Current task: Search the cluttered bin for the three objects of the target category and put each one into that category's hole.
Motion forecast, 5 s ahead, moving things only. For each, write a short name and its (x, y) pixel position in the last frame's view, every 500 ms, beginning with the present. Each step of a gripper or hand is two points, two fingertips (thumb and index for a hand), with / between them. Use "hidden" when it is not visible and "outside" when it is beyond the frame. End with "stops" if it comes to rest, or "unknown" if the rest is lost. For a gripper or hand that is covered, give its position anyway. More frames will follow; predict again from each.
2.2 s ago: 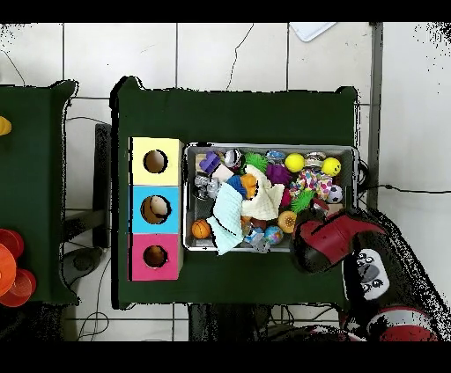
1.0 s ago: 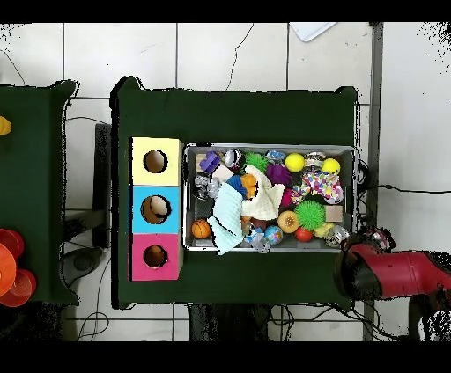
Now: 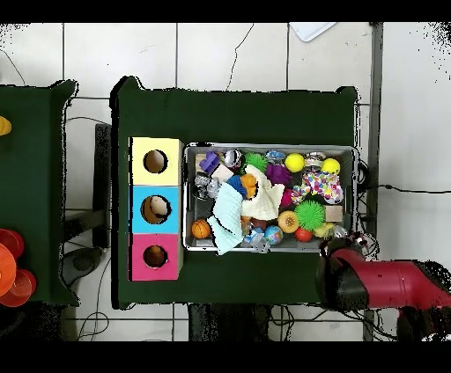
gripper: (337, 235)/(351, 230) (315, 229)/(329, 223) (300, 227)/(312, 220) (304, 226)/(317, 220) (312, 219)/(325, 213) (315, 216)/(328, 210) (315, 213)/(328, 207) (315, 215)/(327, 208) (313, 216)/(325, 209) (314, 215)/(326, 207) (319, 212)/(330, 205)

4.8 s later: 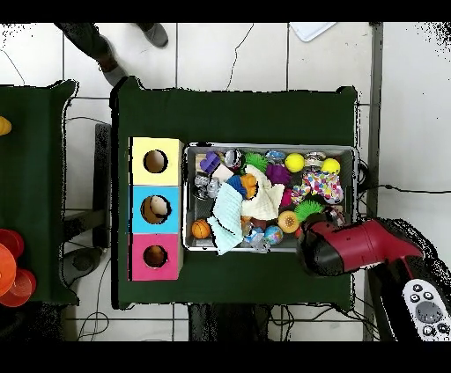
orange plate: (0, 269) (0, 255) (1, 197) (4, 180) stops
red plastic cup: (16, 287) (16, 287) (16, 287) (16, 287) (16, 287) (16, 287) (16, 287) (16, 287) (16, 287) (16, 287) (23, 258)
human hand: outside outside (16, 145)/(3, 156) outside outside outside (19, 217)/(11, 231) outside (19, 234)/(12, 254) (23, 247)/(13, 272) (8, 243)/(1, 253)
gripper: (317, 213)/(328, 206) (319, 211)/(330, 203) (315, 210)/(325, 202) (320, 216)/(331, 208) (326, 229)/(337, 221) (324, 239)/(334, 231) (314, 241)/(322, 232) (310, 239)/(317, 230) (316, 239)/(324, 229) (326, 238)/(332, 228) (327, 237)/(332, 227)

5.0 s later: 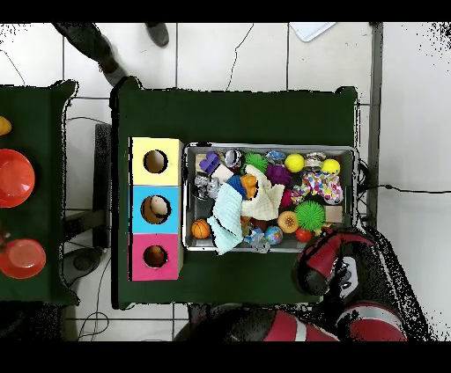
small red ball: (304, 234) (304, 234) (304, 234) (304, 234) (299, 234) (294, 234) (287, 232) (286, 232) (289, 233) stops
yellow toy duck: (323, 229) (323, 229) (323, 229) (322, 228) (317, 227) (312, 227) (303, 225) (303, 227) (306, 228) stops
toy burger: (288, 222) (288, 222) (288, 222) (288, 222) (286, 219) (284, 217) (282, 213) stops
gripper: (327, 237)/(332, 227) (328, 237)/(333, 226) (329, 235)/(336, 226) (326, 232)/(337, 225) (317, 232)/(327, 225) (307, 236)/(317, 229) (298, 234)/(306, 225) (298, 233)/(306, 225) (308, 234)/(317, 226) (316, 234)/(324, 227) (314, 234)/(320, 224)

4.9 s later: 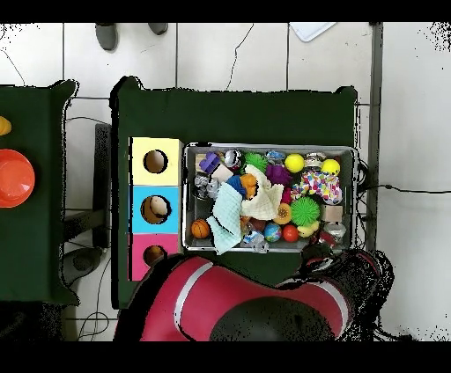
yellow toy duck: (307, 228) (307, 228) (307, 229) (306, 229) (303, 227) (304, 225) (306, 225) (303, 225) (295, 224) (291, 222) (290, 222)
gripper: (315, 234)/(321, 225) (313, 234)/(318, 224) (315, 234)/(319, 224) (314, 235)/(318, 224) (308, 233)/(313, 223) (303, 231)/(307, 220) (309, 225)/(309, 225) (306, 229)/(306, 229) (299, 235)/(299, 235) (302, 235)/(302, 235) (307, 238)/(307, 238)

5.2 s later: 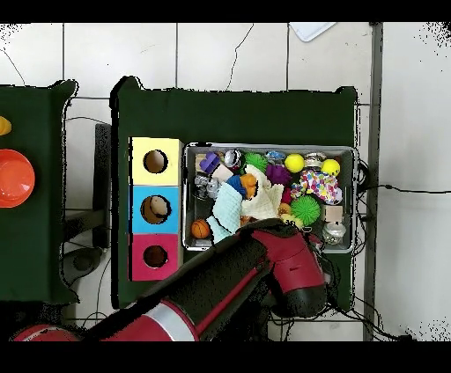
gripper: (304, 239)/(304, 238) (301, 243)/(307, 231) (306, 241)/(313, 230) (307, 238)/(315, 228) (304, 236)/(312, 225) (300, 234)/(309, 224) (296, 231)/(306, 222) (294, 231)/(303, 221) (293, 230)/(302, 221) (294, 231)/(304, 223) (295, 235)/(305, 228)

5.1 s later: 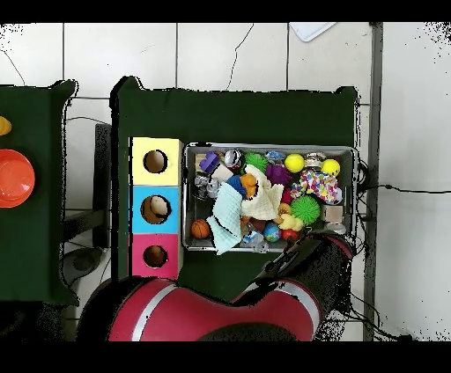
small red ball: (290, 232) (291, 232) (292, 232) (291, 232) (296, 229) (300, 232) stops
yellow toy duck: (290, 222) (289, 220) (288, 220) (284, 220) (279, 216) (283, 221) stops
gripper: (294, 235)/(305, 228) (292, 234)/(303, 227) (290, 233)/(301, 226) (284, 235)/(295, 228) (276, 232)/(286, 224) (277, 231)/(287, 223) (285, 230)/(295, 222) (291, 228)/(302, 221) stops

